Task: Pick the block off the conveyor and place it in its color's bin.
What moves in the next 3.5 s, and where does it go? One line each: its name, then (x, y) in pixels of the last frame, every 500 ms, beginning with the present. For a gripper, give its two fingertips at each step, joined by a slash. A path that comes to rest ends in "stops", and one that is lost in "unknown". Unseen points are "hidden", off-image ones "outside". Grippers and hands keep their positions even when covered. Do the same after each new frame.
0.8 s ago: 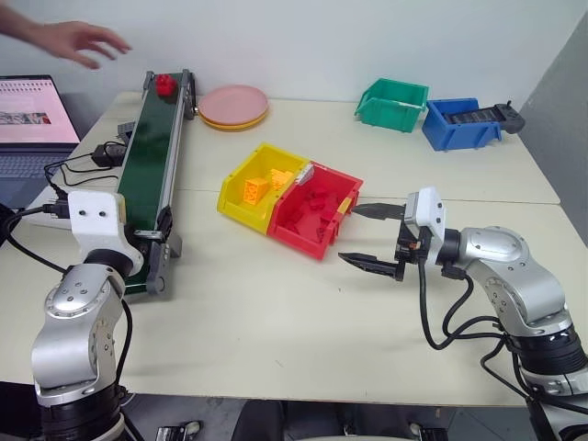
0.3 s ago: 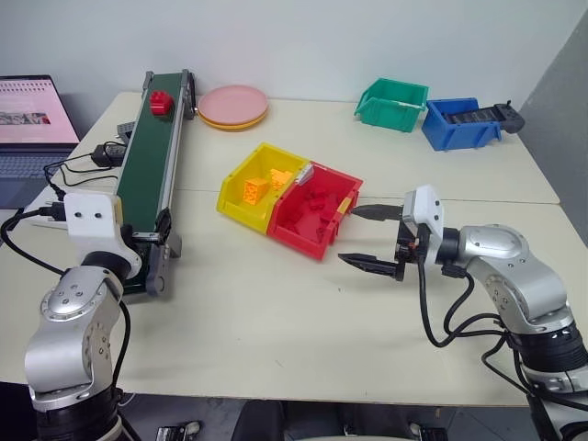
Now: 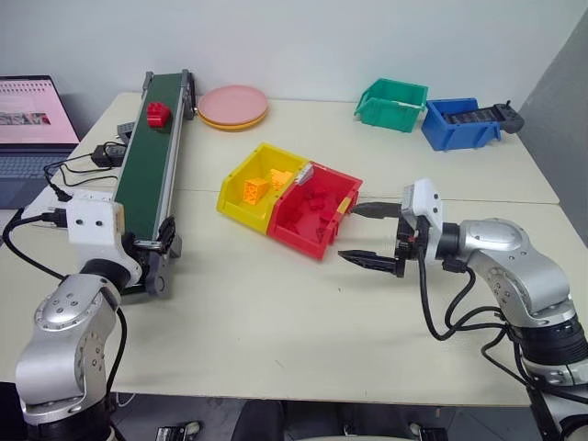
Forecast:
red toy block: (158, 115) (153, 136) (145, 164) (138, 196) (133, 222) (173, 206) (270, 180) (307, 205)
left gripper: (109, 217)/(172, 217) (106, 218)/(169, 217) (102, 218)/(164, 218) (99, 217)/(158, 217) (104, 220)/(153, 219) (160, 195)/(193, 198) (264, 167)/(291, 180) (308, 167)/(332, 188)
right gripper: (350, 209)/(337, 253) (338, 187)/(328, 236) (341, 189)/(331, 240) (343, 194)/(332, 244) (344, 197)/(334, 247) (355, 198)/(344, 248) (390, 201)/(372, 250) (409, 202)/(387, 251)

